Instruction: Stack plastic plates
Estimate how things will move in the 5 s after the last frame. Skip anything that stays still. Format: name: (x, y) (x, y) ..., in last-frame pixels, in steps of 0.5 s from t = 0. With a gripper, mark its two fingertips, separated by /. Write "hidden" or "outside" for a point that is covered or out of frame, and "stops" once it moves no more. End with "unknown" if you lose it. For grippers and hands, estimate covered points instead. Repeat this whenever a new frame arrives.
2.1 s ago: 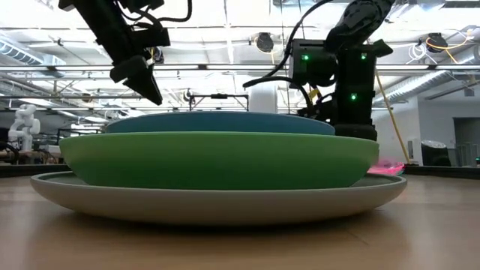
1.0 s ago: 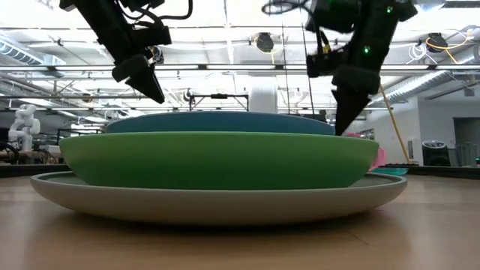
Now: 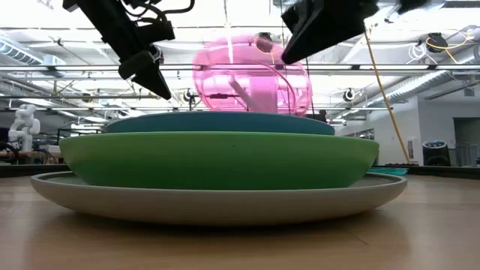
translucent pink plate: (252, 79) (232, 67) (227, 89) hidden hidden hidden hidden hidden hidden hidden hidden
robot's left gripper: (170, 95)/(170, 98) (171, 95)/(170, 98) (172, 94)/(171, 97) (173, 93)/(173, 96) (180, 88)/(181, 90) (201, 85)/(203, 83) (196, 130)/(201, 128) (204, 145)/(210, 143) (202, 158)/(210, 156) (203, 158)/(213, 156) (205, 169)/(215, 168)
robot's right gripper: (287, 58)/(287, 58) (298, 58)/(298, 58) (291, 86)/(289, 85) (294, 87)/(284, 84) (308, 97)/(306, 96) (298, 100)/(298, 99) (291, 80)/(291, 80) (295, 85)/(295, 85) (299, 90)/(299, 90) stops

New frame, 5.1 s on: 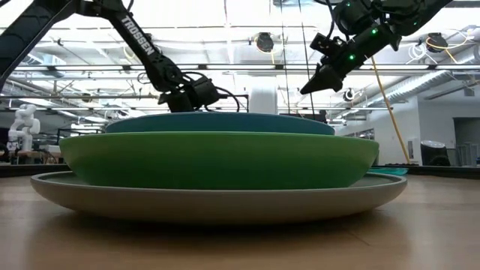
robot's left gripper: (206, 168)/(216, 167) (206, 168)/(216, 167) (205, 168)/(215, 168) (208, 168)/(213, 168) (206, 167)/(211, 167) (209, 167)/(209, 167) (206, 155)/(206, 155) (184, 153)/(184, 153) (182, 153)/(182, 153) (179, 153)/(180, 154) (176, 156)/(178, 156)
robot's right gripper: (301, 92)/(301, 92) (302, 94)/(302, 94) (302, 94)/(302, 94) (302, 95)/(302, 95) (302, 95)/(302, 95) (302, 95)/(303, 95) (303, 97)/(303, 97) (305, 98)/(305, 98) (295, 81)/(295, 81) (309, 104)/(309, 104) (309, 103)/(309, 103)

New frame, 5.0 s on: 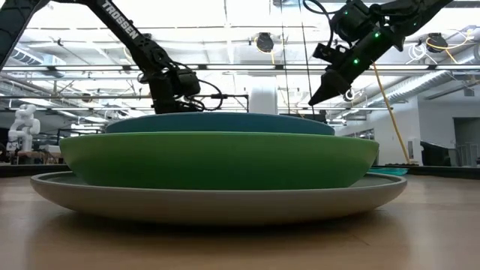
robot's left gripper: (176, 156)/(178, 156) (174, 158)/(176, 157) (170, 160)/(173, 159) (170, 160)/(172, 159) (160, 161)/(163, 161) (159, 161)/(162, 160) (157, 161)/(157, 161) (162, 160)/(168, 158) (165, 157)/(173, 156) (173, 156)/(182, 156) (169, 164)/(177, 164)
robot's right gripper: (309, 103)/(309, 103) (309, 103)/(309, 103) (309, 104)/(309, 104) (309, 104)/(309, 104) (311, 106)/(311, 106) (304, 97)/(304, 97) (305, 98)/(305, 98) (305, 96)/(305, 96) (312, 107)/(312, 107) (316, 111)/(316, 111) (316, 111)/(316, 111)

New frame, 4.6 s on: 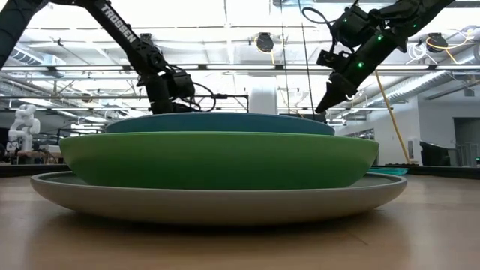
robot's left gripper: (172, 157)/(181, 157) (170, 165)/(178, 166) (172, 165)/(180, 166) (172, 170)/(180, 171) (173, 170)/(179, 171) (174, 171)/(177, 171) (176, 170)/(176, 170) (177, 150)/(177, 150) (177, 121)/(177, 121) (191, 96)/(191, 96) (195, 49)/(195, 49)

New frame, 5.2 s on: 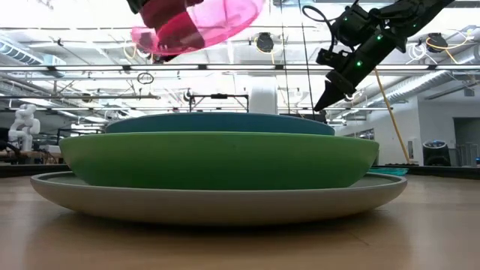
robot's left gripper: (200, 43)/(200, 43) (208, 88)/(208, 88) (211, 113)/(211, 112) (204, 111)/(204, 109) (198, 61)/(197, 61) (185, 45)/(186, 45) (176, 46)/(177, 46) stops
robot's right gripper: (314, 110)/(314, 109) (316, 112)/(316, 112) (316, 112)/(317, 112) (317, 112)/(317, 112) (300, 97)/(300, 97) (267, 90)/(267, 90) (301, 147)/(302, 148) (287, 165)/(301, 167) (279, 174)/(293, 176) (278, 171)/(292, 174) (280, 162)/(294, 163)

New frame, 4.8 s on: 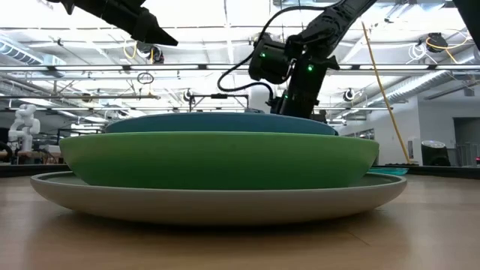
robot's left gripper: (177, 43)/(178, 44) (177, 44)/(178, 44) (177, 44)/(178, 44) (177, 44)/(178, 44) (177, 44)/(178, 44) (177, 43)/(178, 44) (177, 44)/(178, 44) (180, 57)/(179, 57) (197, 121)/(194, 123) (216, 143)/(214, 143) (216, 155)/(214, 156)
robot's right gripper: (271, 163)/(285, 165) (288, 167)/(302, 167) (282, 176)/(293, 177) (280, 173)/(282, 174) (279, 172)/(280, 172) (276, 153)/(278, 153) (274, 137)/(275, 137) (302, 164)/(302, 164) (290, 156)/(294, 158) (279, 156)/(291, 163) (275, 159)/(288, 167)

